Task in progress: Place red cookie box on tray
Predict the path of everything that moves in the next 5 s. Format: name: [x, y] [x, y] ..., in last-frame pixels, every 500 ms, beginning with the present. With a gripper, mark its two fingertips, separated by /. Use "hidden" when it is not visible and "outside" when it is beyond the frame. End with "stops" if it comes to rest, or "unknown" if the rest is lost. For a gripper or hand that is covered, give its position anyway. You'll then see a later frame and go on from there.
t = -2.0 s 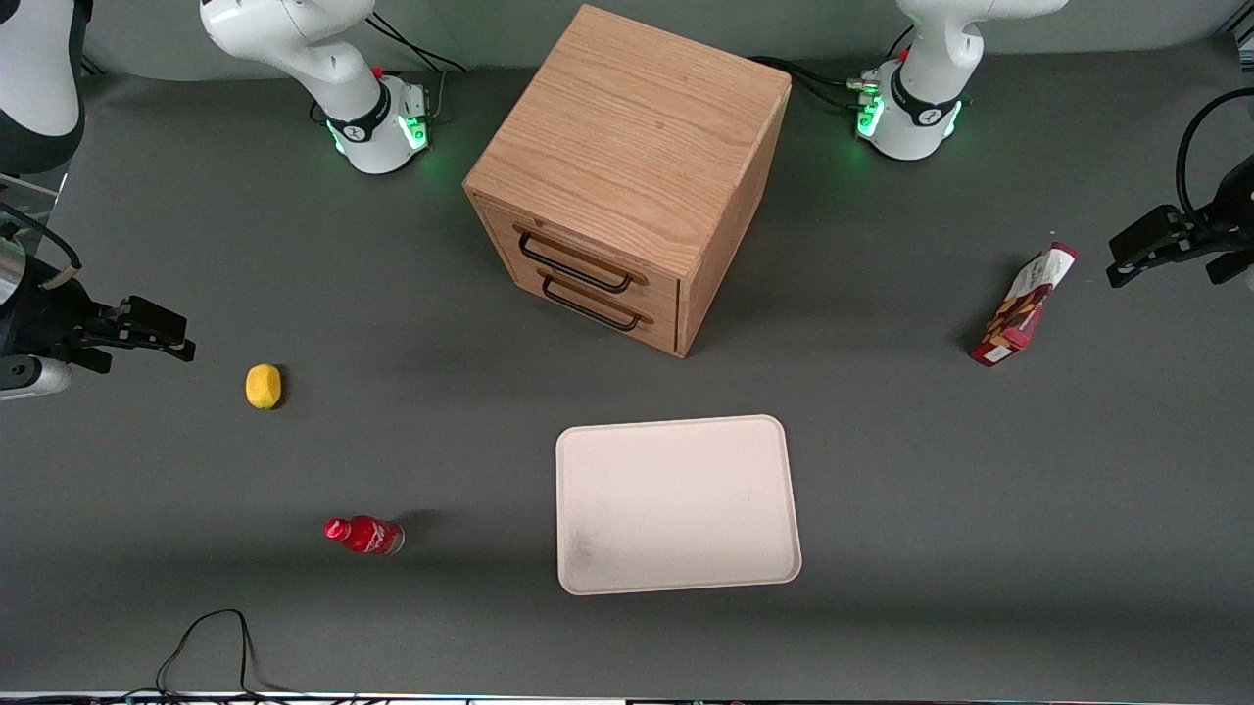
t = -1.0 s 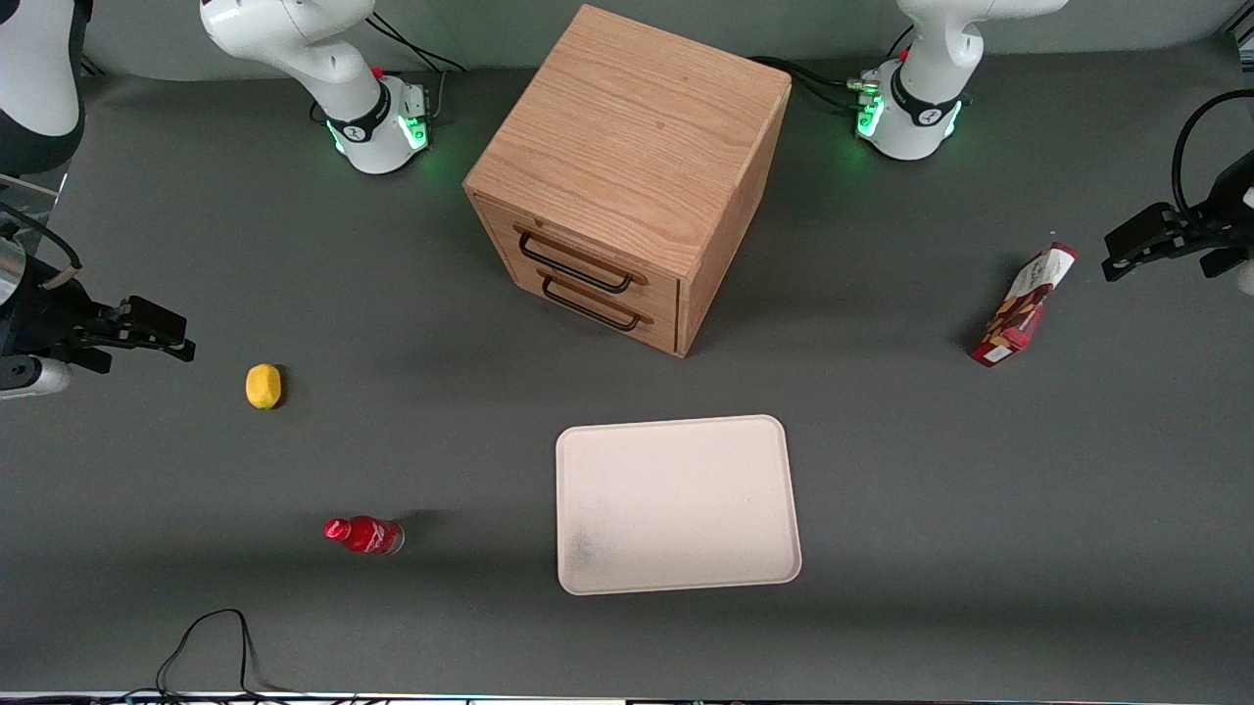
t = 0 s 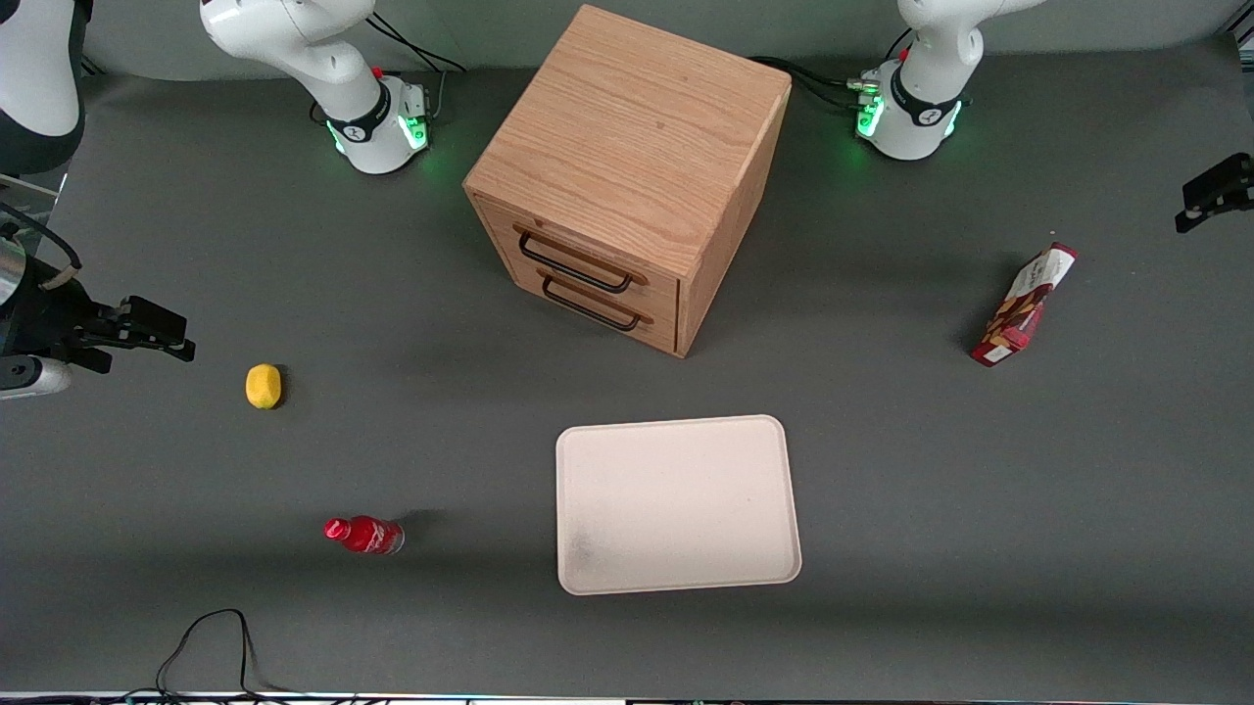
red cookie box: [1025, 304] [1025, 304] [1025, 304] [1025, 304] [1025, 304] [1025, 304] [1025, 304] [1027, 310] [1036, 313] [1101, 278] [1164, 248]
gripper: [1181, 227]/outside [1168, 186]/outside [1165, 170]/[1237, 213] [1130, 205]/[1194, 247] [1071, 255]/[1123, 293] [1040, 280]/[1088, 314] [1024, 296]/[1070, 329] [1027, 309]/[1049, 325] [1040, 315]/[1042, 316] [1086, 282]/[1088, 284] [1182, 240]/[1185, 242]

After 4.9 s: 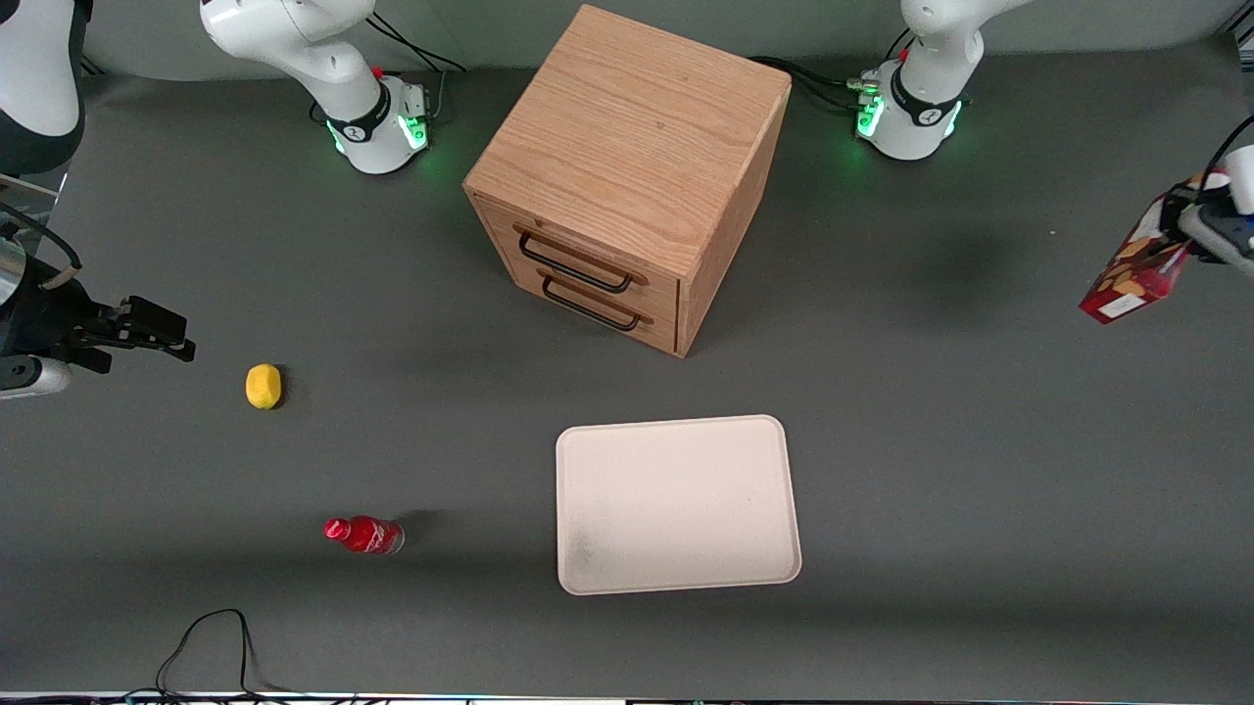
red cookie box: [1148, 253] [1181, 249] [1107, 299] [980, 351] [849, 389] [785, 410] [782, 464] [773, 483] stops
gripper: [1156, 250]/[1159, 251] [1189, 249]/[1192, 250] [1109, 309]/[1112, 310] [978, 360]/[981, 361] [848, 400]/[851, 400] [788, 415]/[791, 415] [788, 478]/[790, 478] [775, 496]/[777, 496] [764, 497]/[784, 496] [751, 495]/[809, 490] [803, 433]/[875, 425]

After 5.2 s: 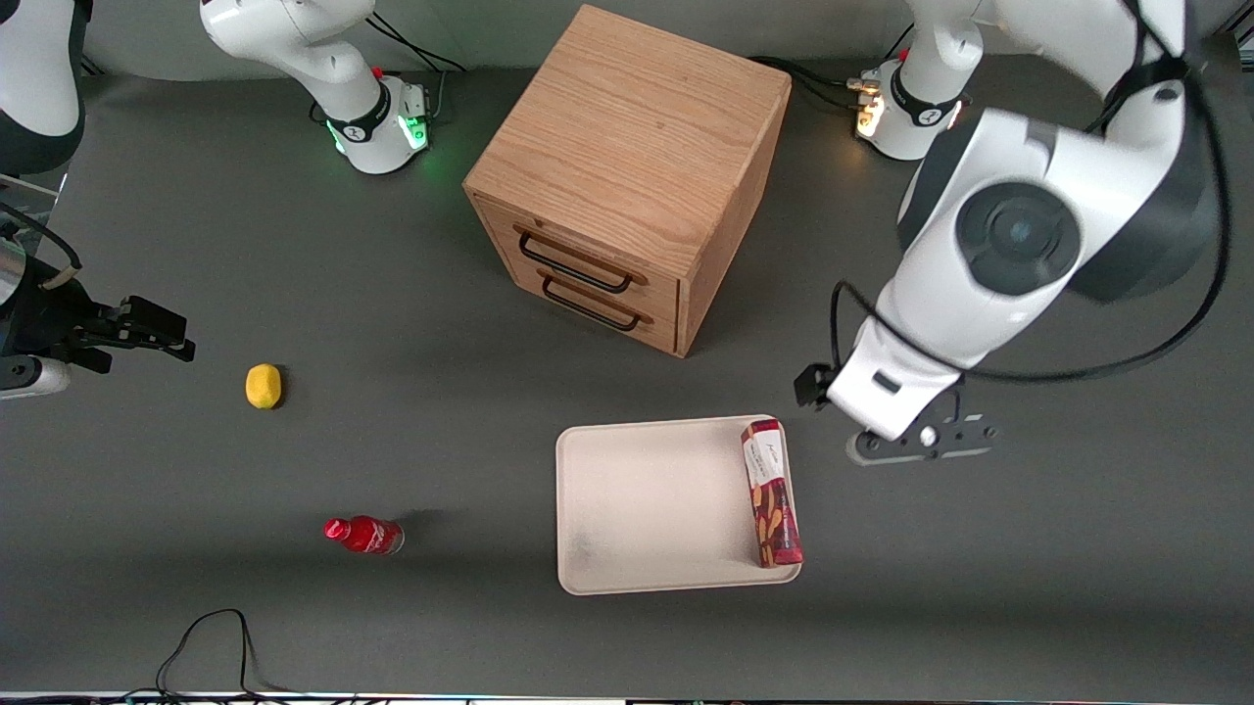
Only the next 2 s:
gripper: [823, 396]/[902, 387] [934, 340]/[1021, 331] [1067, 304]/[1160, 300] [1105, 302]/[1199, 302] [1096, 290]/[1187, 290]

